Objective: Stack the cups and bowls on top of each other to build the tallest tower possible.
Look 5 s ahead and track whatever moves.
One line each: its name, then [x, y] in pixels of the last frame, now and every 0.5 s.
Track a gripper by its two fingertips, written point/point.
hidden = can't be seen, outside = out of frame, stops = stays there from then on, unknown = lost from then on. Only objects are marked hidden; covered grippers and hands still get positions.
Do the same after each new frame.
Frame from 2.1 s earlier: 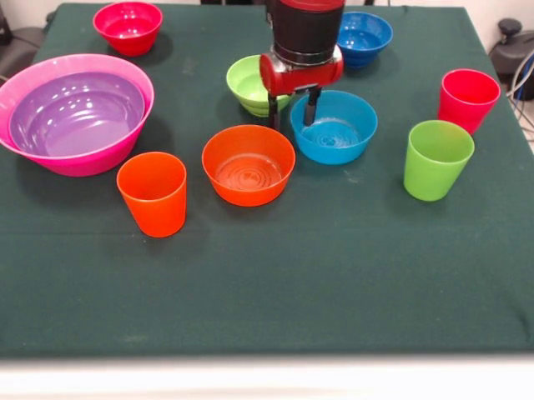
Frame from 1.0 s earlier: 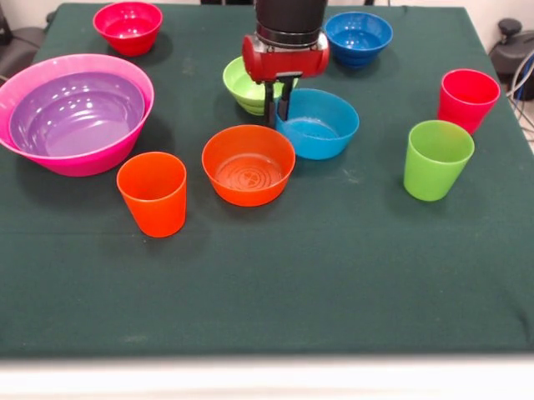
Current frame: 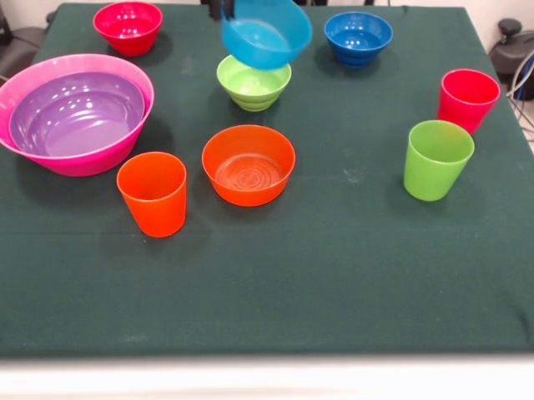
light blue bowl: [266, 31] [214, 24] [157, 39] [131, 46] [132, 59] [127, 73] [103, 85] [78, 97] [83, 115] [83, 123] [83, 123]
gripper: [228, 22]/[228, 22] [172, 10]/[172, 10] [117, 33]/[117, 33] [91, 42]/[91, 42] [94, 61]/[94, 61] [90, 81]/[90, 81] [57, 88]/[57, 88] [38, 86]/[29, 88] [50, 77]/[13, 84] [66, 72]/[29, 79] [178, 64]/[144, 75]

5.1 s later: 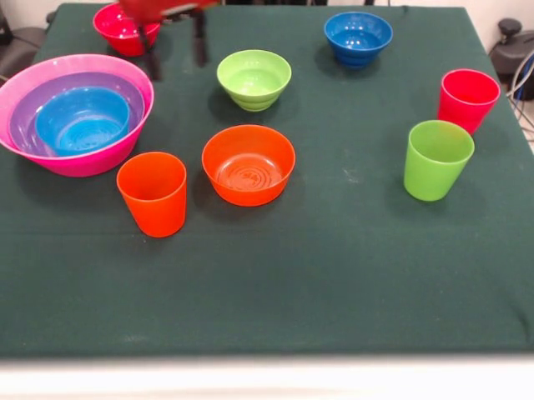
gripper: [189, 65]/[156, 76] [276, 73]/[243, 83] [278, 88]/[246, 97] [255, 110]/[224, 117] [260, 124]/[230, 131] [274, 132]/[246, 139] [277, 130]/[249, 138] [275, 128]/[246, 135] [276, 124]/[246, 130] [285, 125]/[255, 131] [297, 141]/[267, 148]

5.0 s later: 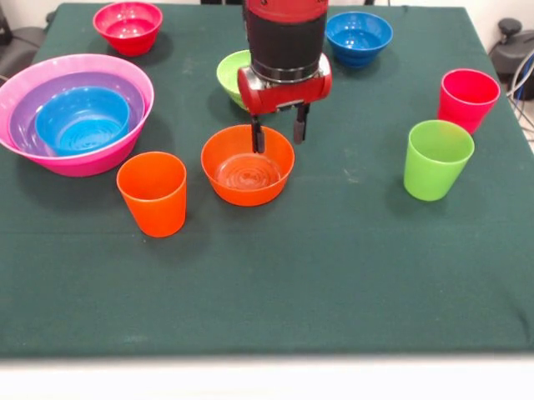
orange bowl: [248, 165] [248, 165] [240, 167] [226, 140] [205, 80] [139, 39] [48, 25] [24, 25] [65, 42] [83, 55] [86, 67]
gripper: [298, 143]/[268, 150] [303, 160]/[274, 168] [284, 170]/[283, 171] [274, 161]/[274, 161] [256, 78]/[256, 78] [221, 39]/[221, 39] [117, 38]/[117, 38] [75, 40]/[75, 40] [115, 51]/[115, 51] [133, 60]/[133, 60] [135, 71]/[135, 71]

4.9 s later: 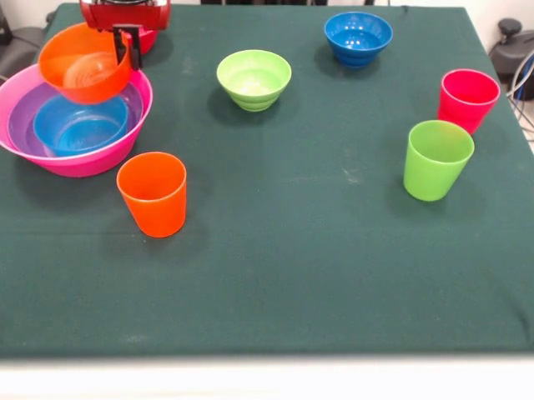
orange bowl: [86, 63] [87, 80] [83, 97] [83, 101] [83, 107] [83, 107] [83, 107] [79, 108] [73, 111] stops
gripper: [135, 69]/[135, 69] [141, 77]/[134, 78] [152, 81]/[120, 82] [148, 82]/[116, 83] [122, 81]/[89, 80] [107, 69]/[70, 67] [115, 72]/[78, 70] [110, 81]/[76, 80] [121, 92]/[89, 92] [138, 102]/[107, 104] [139, 85]/[107, 86]

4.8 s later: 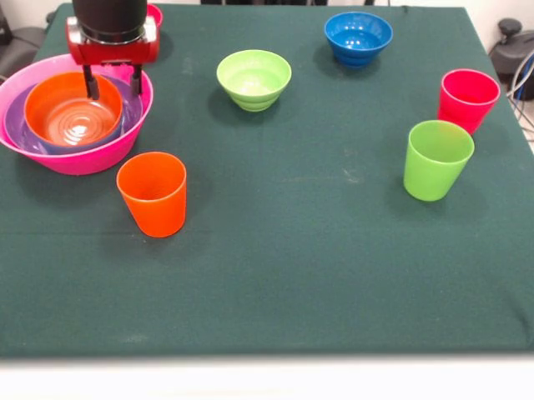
gripper: [136, 98]/[105, 100] [141, 62]/[109, 63] [129, 49]/[95, 49] [77, 52]/[77, 52] [65, 70]/[65, 70] [95, 92]/[95, 92] [115, 107]/[115, 107] [119, 114]/[119, 114] [120, 122]/[120, 122] [108, 115]/[108, 115] [79, 98]/[79, 98]

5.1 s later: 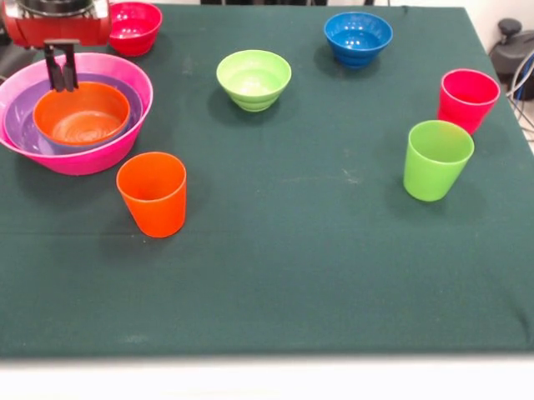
gripper: [73, 92]/[73, 92] [127, 64]/[127, 64] [293, 53]/[290, 54] [335, 56]/[299, 61] [294, 61]/[261, 63] [268, 56]/[236, 56] [272, 61]/[242, 62] [279, 61]/[250, 62] [282, 60]/[253, 61] [309, 59]/[281, 60] [317, 71]/[289, 72]

